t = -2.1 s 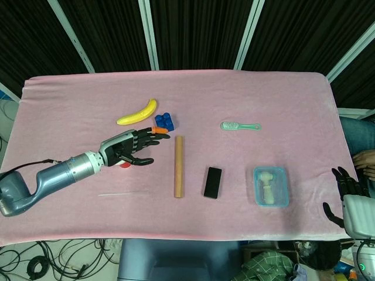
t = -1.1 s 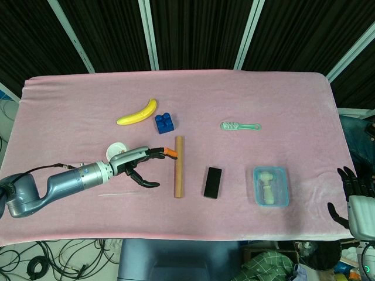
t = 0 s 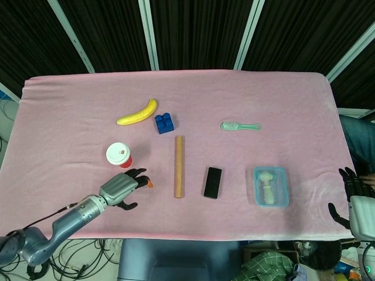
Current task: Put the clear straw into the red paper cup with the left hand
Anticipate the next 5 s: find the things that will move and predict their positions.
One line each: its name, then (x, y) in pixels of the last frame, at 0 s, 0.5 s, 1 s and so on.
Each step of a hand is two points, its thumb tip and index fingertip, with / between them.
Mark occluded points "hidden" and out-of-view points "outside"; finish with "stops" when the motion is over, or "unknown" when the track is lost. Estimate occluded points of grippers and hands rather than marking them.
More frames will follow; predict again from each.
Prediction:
clear straw: (124, 194) (124, 194) (124, 194) (122, 194) (121, 190) (123, 187) (130, 186) (144, 184) (161, 181) (161, 159) (152, 144)
left robot hand: (137, 204)/(152, 187) (136, 198)/(143, 187) (136, 195)/(140, 187) (136, 196)/(138, 190) (135, 196)/(137, 191) (135, 195)/(137, 192) (142, 196)/(143, 193) (157, 195)/(158, 191) (175, 190)/(176, 186) (172, 163)/(173, 159) (160, 139)/(160, 135)

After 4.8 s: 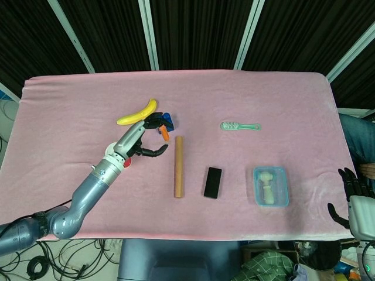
clear straw: (158, 147) (145, 139) (127, 140) (118, 141) (115, 142) (115, 142) (115, 142) (115, 142) (115, 142) (114, 143) (113, 146)
left robot hand: (168, 145)/(168, 140) (148, 131)/(148, 127) (127, 132)/(127, 128) (116, 134)/(116, 129) (112, 135)/(111, 131) (112, 136)/(112, 132) (112, 137)/(113, 133) (112, 137)/(113, 132) (112, 137)/(112, 133) (112, 139)/(112, 135) (111, 141)/(111, 138)

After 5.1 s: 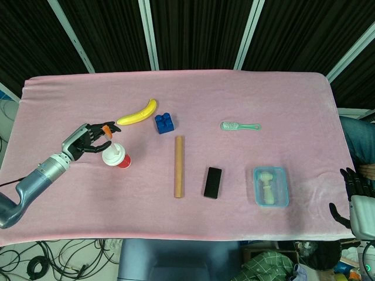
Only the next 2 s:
clear straw: (112, 146) (115, 150) (120, 153) stops
left robot hand: (111, 142)/(111, 138) (114, 145)/(114, 141) (117, 148)/(121, 142) (116, 152)/(125, 137) (111, 149)/(120, 130)

